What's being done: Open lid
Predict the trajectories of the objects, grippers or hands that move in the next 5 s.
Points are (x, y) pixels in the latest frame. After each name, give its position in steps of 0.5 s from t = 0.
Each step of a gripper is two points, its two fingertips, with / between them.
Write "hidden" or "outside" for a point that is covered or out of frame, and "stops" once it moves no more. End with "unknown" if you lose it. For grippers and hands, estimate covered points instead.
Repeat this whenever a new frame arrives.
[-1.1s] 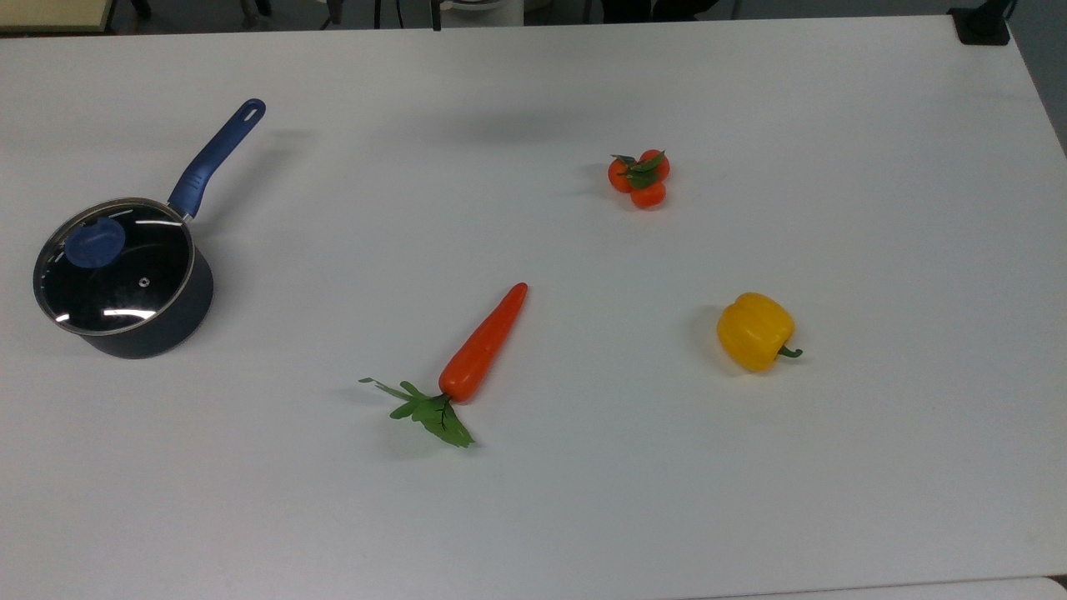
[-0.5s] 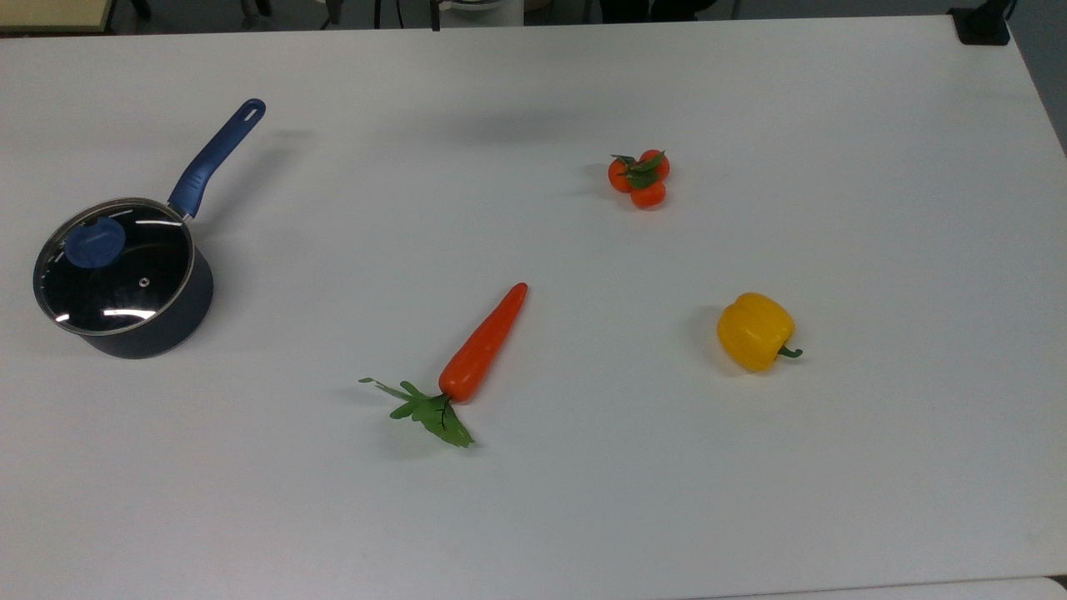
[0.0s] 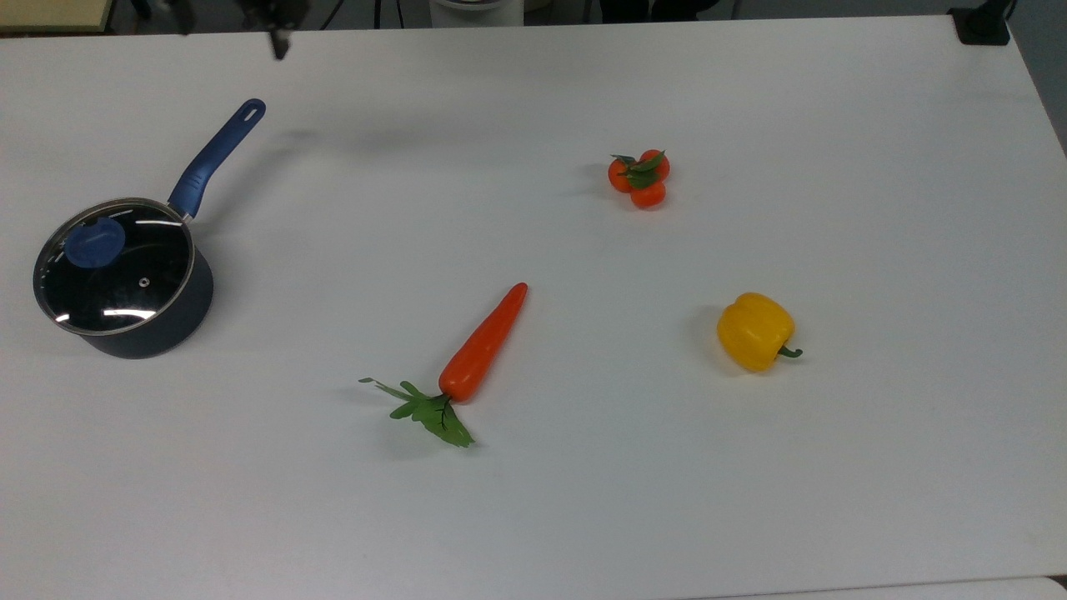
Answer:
glass lid with blue knob: (113, 265) (113, 265) (113, 265) (113, 265) (110, 263) (112, 261) (167, 241) (336, 216) (427, 216) (435, 226) (437, 228)
gripper: (199, 27)/(287, 50) (94, 119)/(162, 158) (54, 191)/(108, 235) (71, 211)/(119, 257) (85, 227)/(118, 259) (80, 226)/(113, 258) (132, 207)/(172, 236) (314, 183)/(363, 200) (409, 190)/(457, 200) (412, 199)/(463, 210) (389, 149)/(465, 168)

